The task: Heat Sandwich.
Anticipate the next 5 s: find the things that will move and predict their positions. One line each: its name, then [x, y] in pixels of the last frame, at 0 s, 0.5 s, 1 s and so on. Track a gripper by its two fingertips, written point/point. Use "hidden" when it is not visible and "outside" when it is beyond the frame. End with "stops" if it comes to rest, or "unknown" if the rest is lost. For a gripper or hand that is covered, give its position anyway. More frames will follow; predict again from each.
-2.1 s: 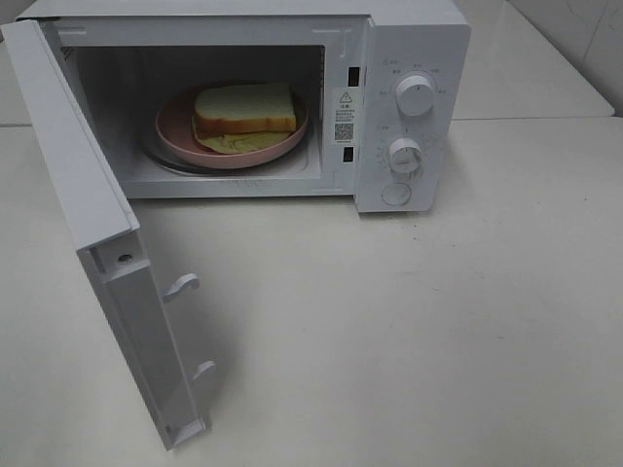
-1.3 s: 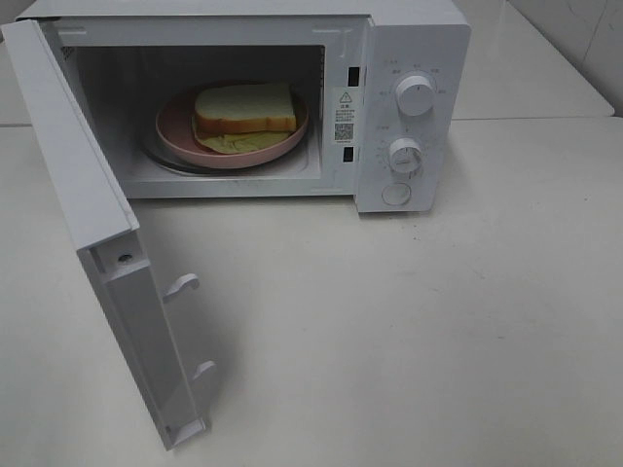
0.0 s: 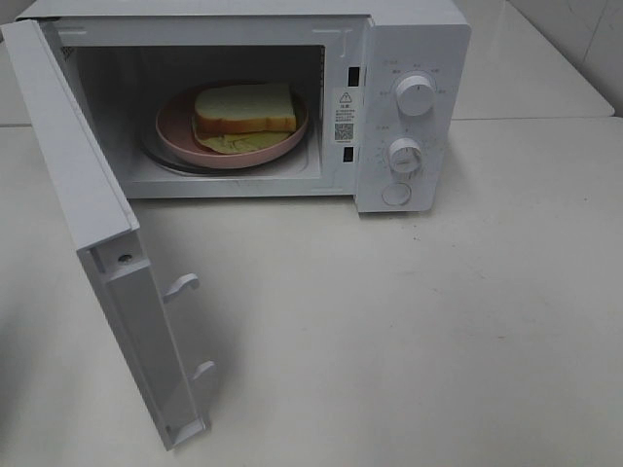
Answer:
white microwave door: [105, 230] [105, 230] [105, 230] [149, 184] [194, 139] [202, 126] [202, 120] stops
left gripper: outside outside [0, 160]/[8, 160] [87, 151]/[97, 151] [173, 142]/[187, 142] [242, 125]/[256, 125] [300, 108]/[314, 108] [316, 107]/[330, 107] [289, 107]/[302, 107] [251, 157]/[266, 158] [197, 185]/[213, 187]

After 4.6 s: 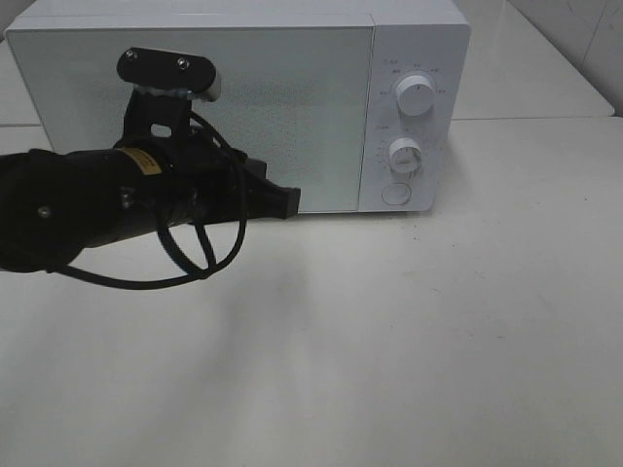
left gripper: [243, 167]/[259, 169] [185, 189]/[202, 191] [139, 206]/[156, 209] outside outside outside outside outside outside outside outside

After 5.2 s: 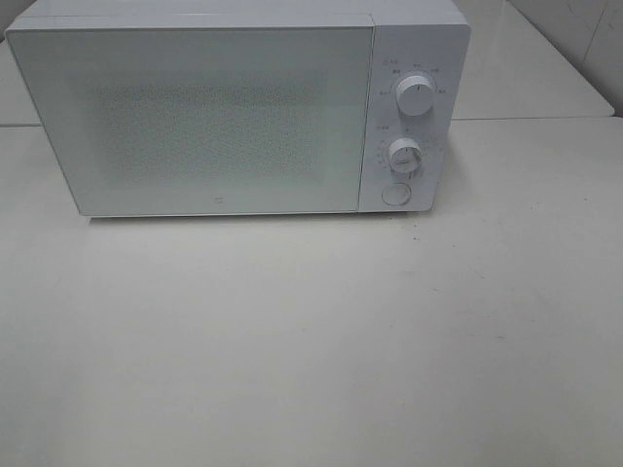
right gripper: outside outside outside [553, 102]/[599, 83] [495, 117]/[543, 109] [439, 139]/[490, 140] [404, 187]/[458, 187] [391, 183]/[444, 183] [384, 169]/[436, 169] [381, 159]/[428, 159] [389, 158]/[420, 159]

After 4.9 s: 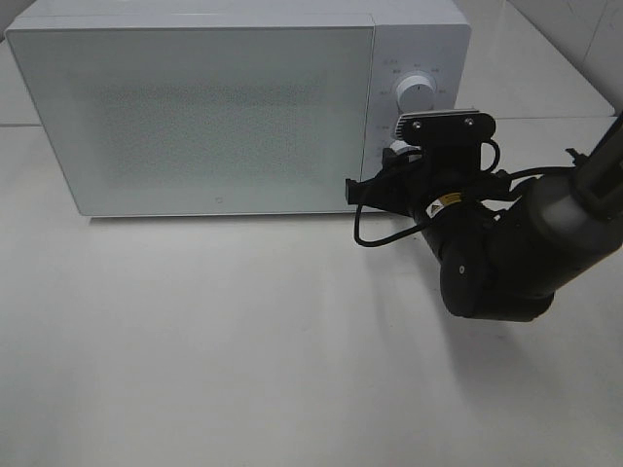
right gripper: [388, 159]/[420, 159] [390, 155]/[420, 161] [394, 149]/[416, 167] [403, 143]/[407, 172] [408, 142]/[401, 172] [411, 142]/[398, 171] [410, 142]/[398, 171] [416, 141]/[398, 192] [420, 131]/[405, 195] [378, 171]/[397, 239] [369, 257]/[401, 267]

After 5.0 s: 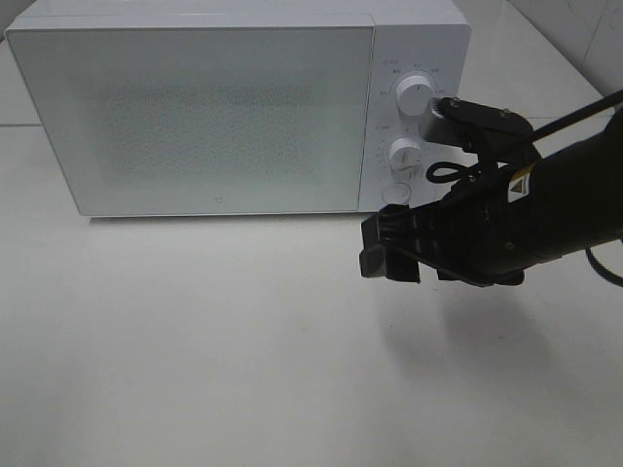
right gripper: [368, 263]/[401, 269] [452, 337]/[496, 341] outside outside outside outside outside outside outside outside outside

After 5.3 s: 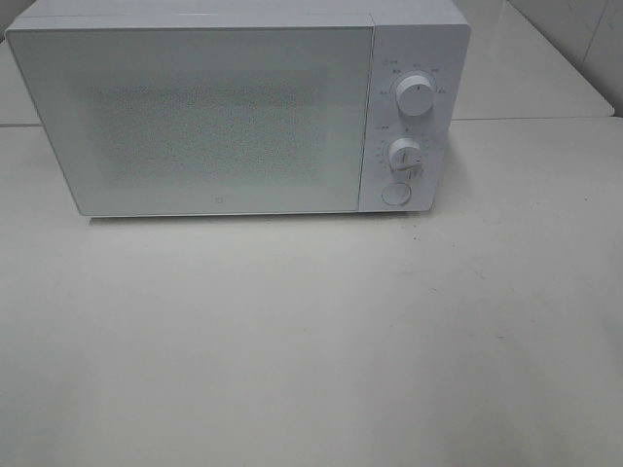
right gripper: outside outside outside [552, 109]/[579, 111] [472, 158]/[491, 163] [425, 197]/[442, 202] [416, 202]/[433, 208] [435, 183]/[451, 190] [444, 190]/[450, 203] [439, 215]/[443, 229] [423, 211]/[428, 225]

